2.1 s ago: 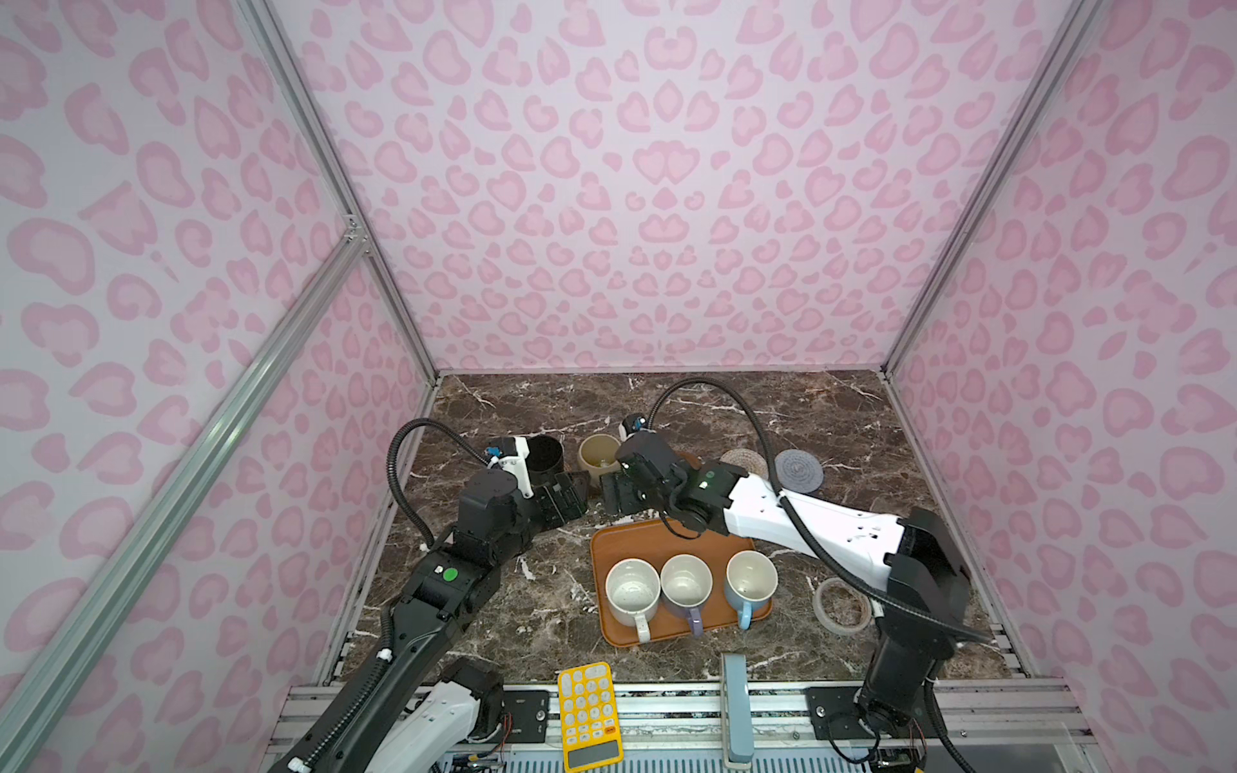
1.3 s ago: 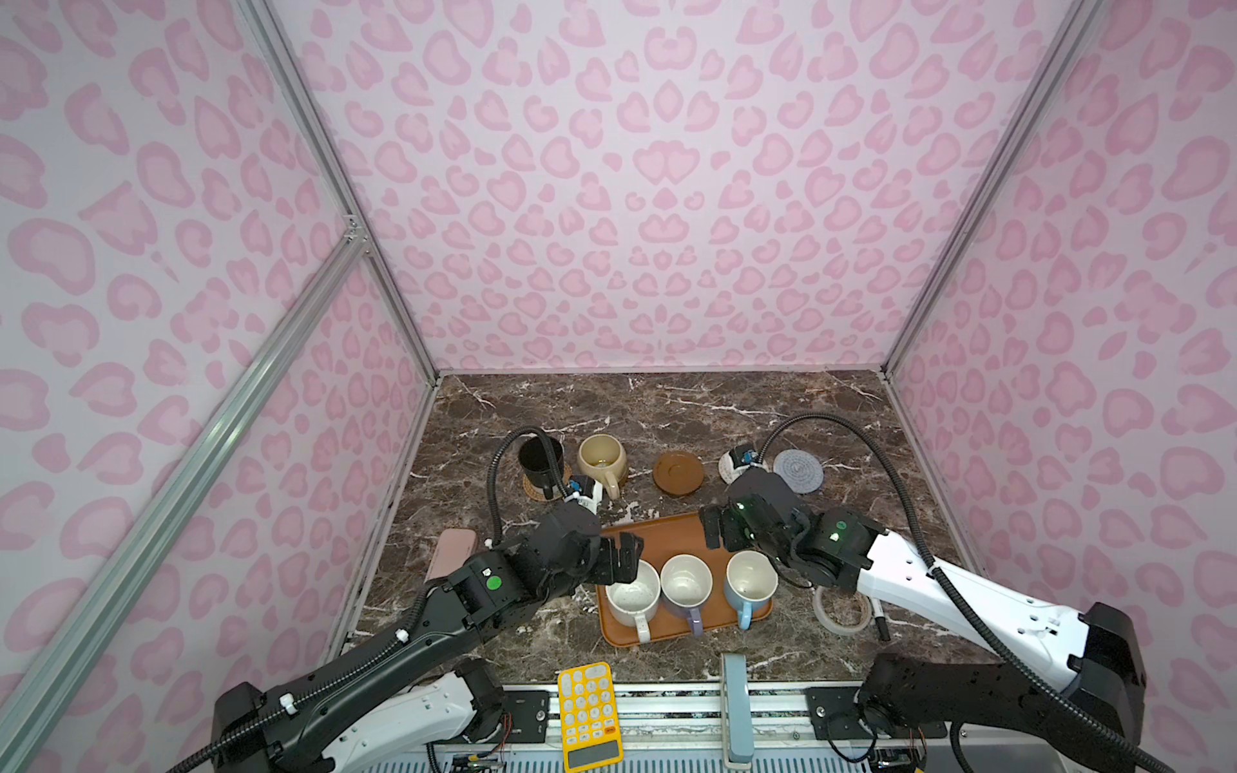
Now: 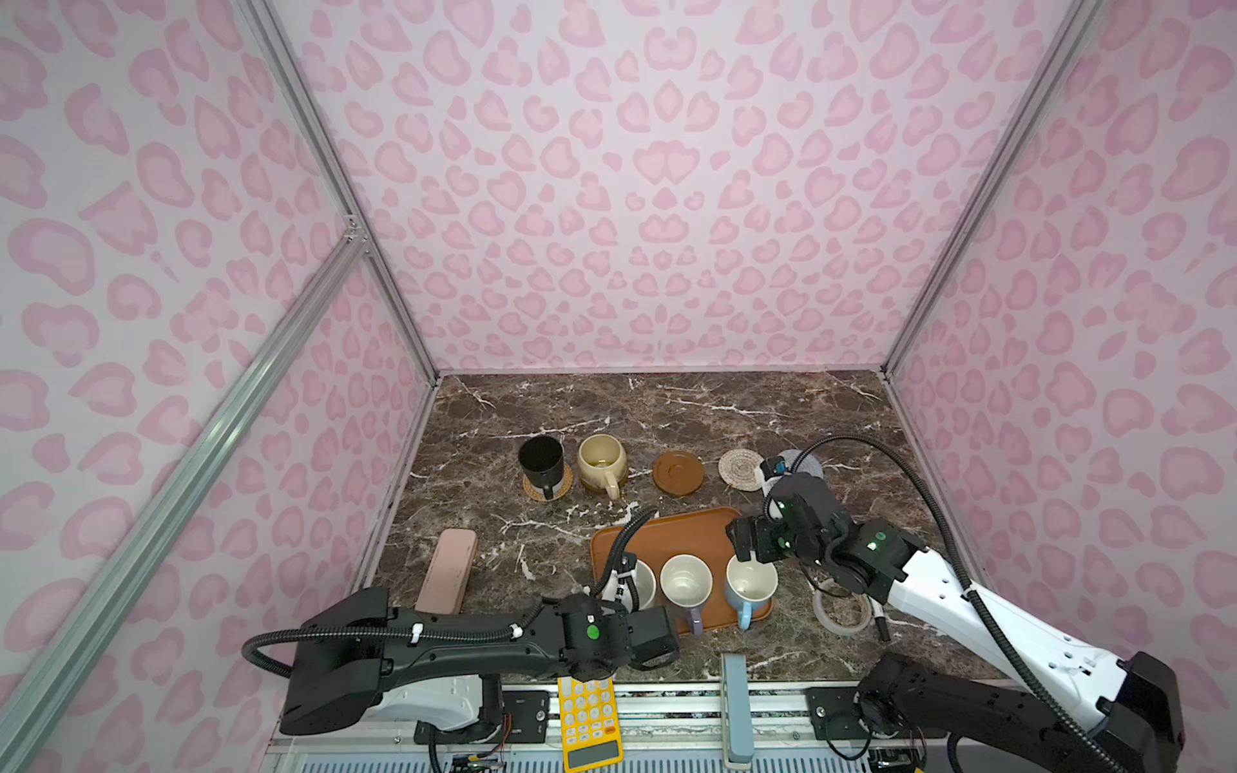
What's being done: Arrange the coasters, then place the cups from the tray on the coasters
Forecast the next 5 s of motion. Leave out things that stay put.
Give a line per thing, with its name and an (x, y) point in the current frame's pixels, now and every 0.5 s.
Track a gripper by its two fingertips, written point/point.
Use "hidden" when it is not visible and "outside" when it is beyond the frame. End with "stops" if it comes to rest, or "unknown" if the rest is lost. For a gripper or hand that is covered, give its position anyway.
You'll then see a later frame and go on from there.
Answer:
white mug: (632, 589) (632, 578) (622, 564) (654, 494) (674, 450) (678, 448) (678, 448) (678, 448) hidden (678, 448) (678, 448)
robot's left gripper: (614, 616)/(644, 621) (627, 609)/(634, 610) (618, 594)/(626, 595) (648, 520)/(656, 521) (678, 476)/(685, 476) (681, 474)/(688, 474) (680, 469)/(686, 469) (674, 473)/(691, 472) (662, 464)/(703, 463) (646, 477)/(695, 480) (623, 516)/(669, 521)
robot's right gripper: (727, 530)/(776, 520) (722, 534)/(768, 525) (714, 528)/(758, 517) (720, 501)/(763, 497) (728, 488)/(769, 491) (745, 492)/(787, 495) (746, 495)/(788, 498) (745, 497)/(788, 500) (748, 493)/(792, 493) (719, 553)/(760, 536) (689, 603)/(722, 583)

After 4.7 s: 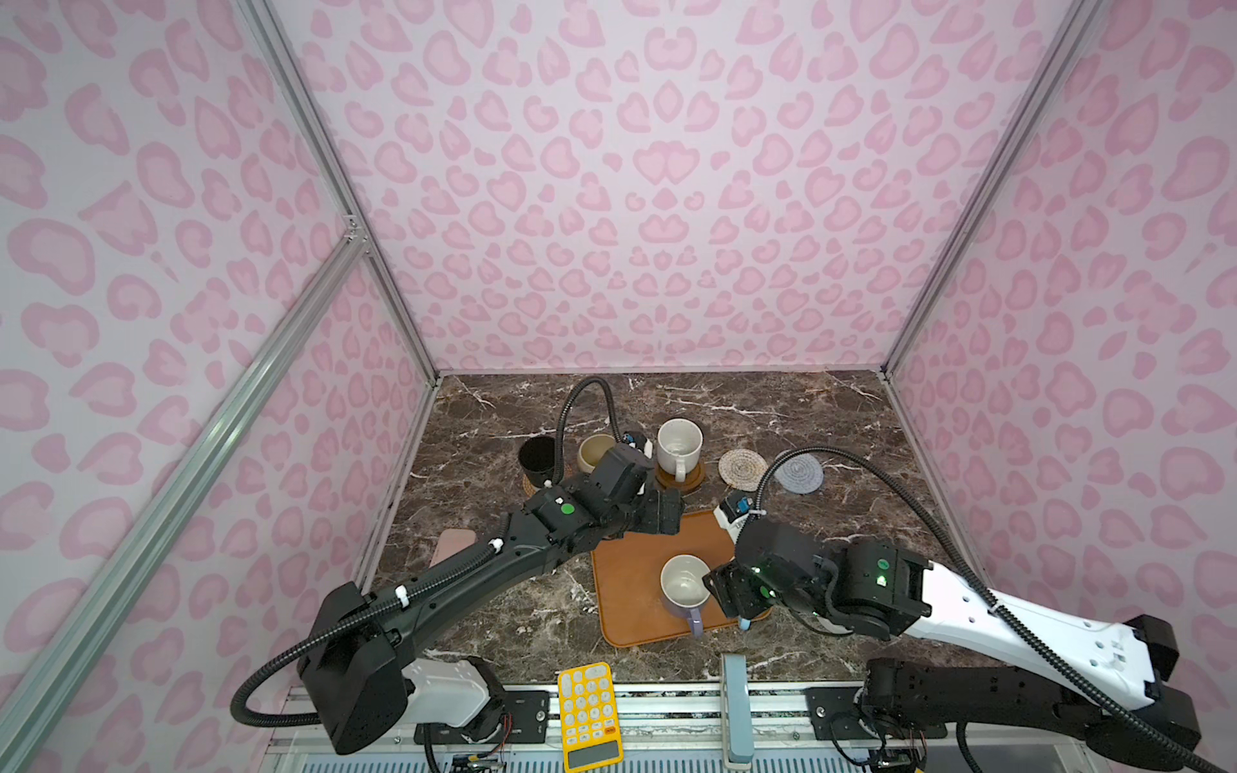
purple mug: (686, 587) (686, 587) (686, 587) (681, 581) (672, 573) (664, 554) (699, 499) (747, 460) (756, 451) (750, 452) (747, 454)
robot's left gripper: (636, 498)/(683, 503) (617, 523)/(663, 529) (614, 540)/(658, 544) (610, 542)/(654, 546) (604, 544)/(648, 546) (595, 533)/(640, 534) (609, 502)/(650, 502) (657, 482)/(701, 483) (684, 464)/(729, 464) stops
robot's right gripper: (705, 580)/(743, 560) (684, 611)/(716, 593) (681, 627)/(707, 613) (681, 616)/(702, 607) (683, 606)/(688, 604) (673, 589)/(680, 586) (707, 534)/(714, 532) (756, 496)/(763, 496) (757, 477)/(764, 478) stops

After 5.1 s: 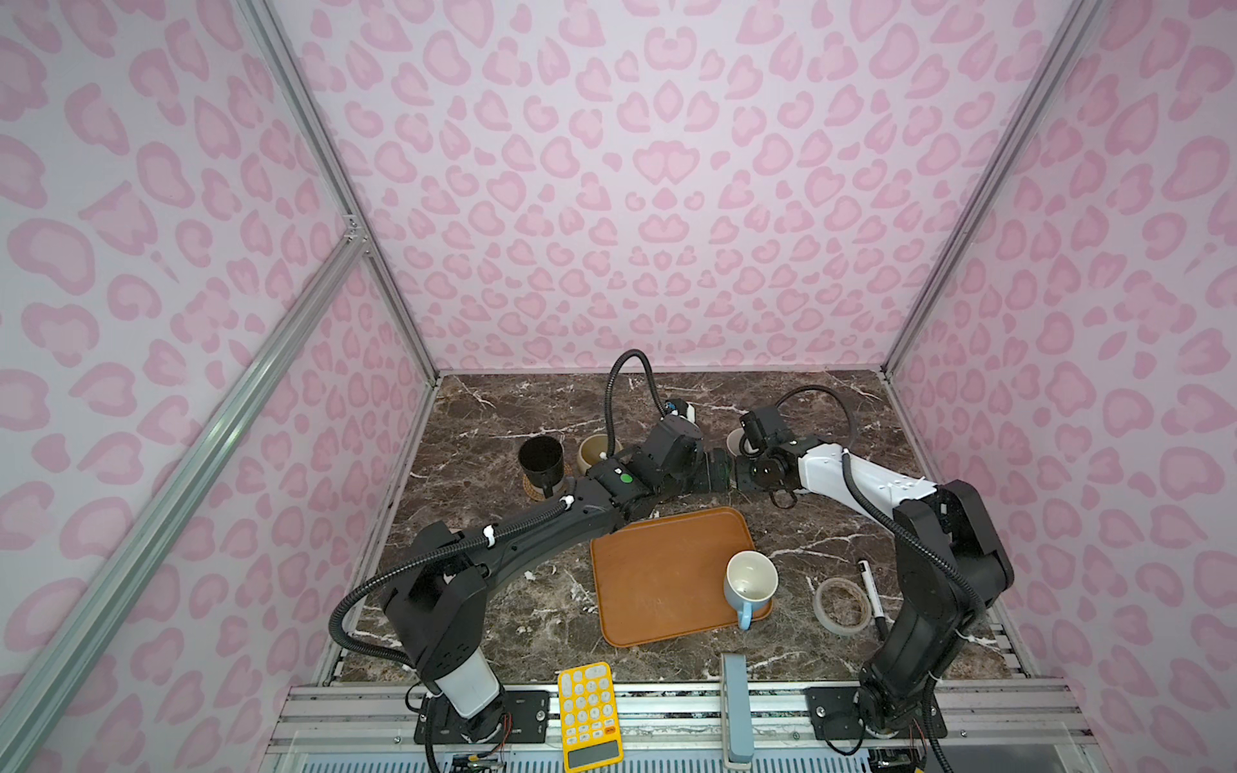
light blue mug: (750, 584) (750, 584) (750, 584) (750, 584) (750, 584) (750, 582) (752, 577) (755, 569) (761, 556) (799, 515) (825, 473)
robot's left gripper: (686, 461)/(731, 461) (683, 462)/(728, 461) (677, 469)/(722, 469) (663, 498)/(703, 501) (656, 530)/(693, 538) (656, 554)/(694, 562) (660, 562)/(698, 568) (659, 557)/(699, 562) (665, 545)/(705, 550) (687, 505)/(728, 510) (706, 478)/(749, 483)
robot's right gripper: (748, 478)/(754, 478) (744, 478)/(758, 478) (740, 471)/(782, 472) (755, 518)/(807, 517) (751, 591)/(804, 580) (728, 615)/(781, 603) (739, 604)/(772, 600) (756, 601)/(763, 600) (757, 593)/(763, 592) (798, 547)/(804, 547) (818, 504)/(824, 506)

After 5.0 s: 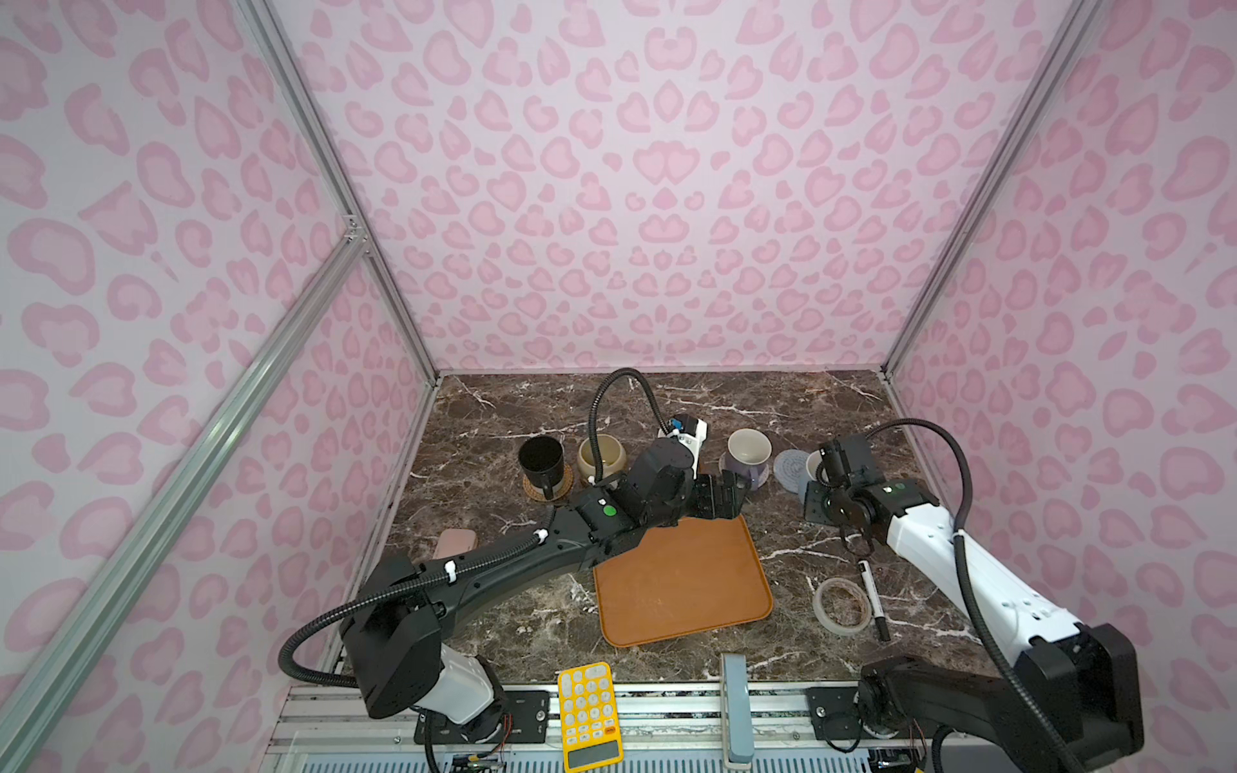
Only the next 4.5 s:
light blue mug: (825, 473) (806, 452) stops
robot's left gripper: (706, 478)/(749, 483) (704, 465)/(747, 468) (704, 465)/(748, 469) (697, 465)/(741, 469) (667, 462)/(712, 465) (538, 460)/(590, 455) (469, 489)/(521, 476) (459, 488)/(508, 475) (463, 482)/(510, 472) (468, 479)/(512, 471)
robot's right gripper: (818, 505)/(824, 506) (805, 473)/(810, 474) (801, 473)/(807, 474) (803, 473)/(812, 473) (798, 464)/(841, 470) (819, 483)/(865, 493) (830, 496)/(875, 504) (833, 484)/(880, 492) (833, 473)/(879, 481) (818, 469)/(868, 476)

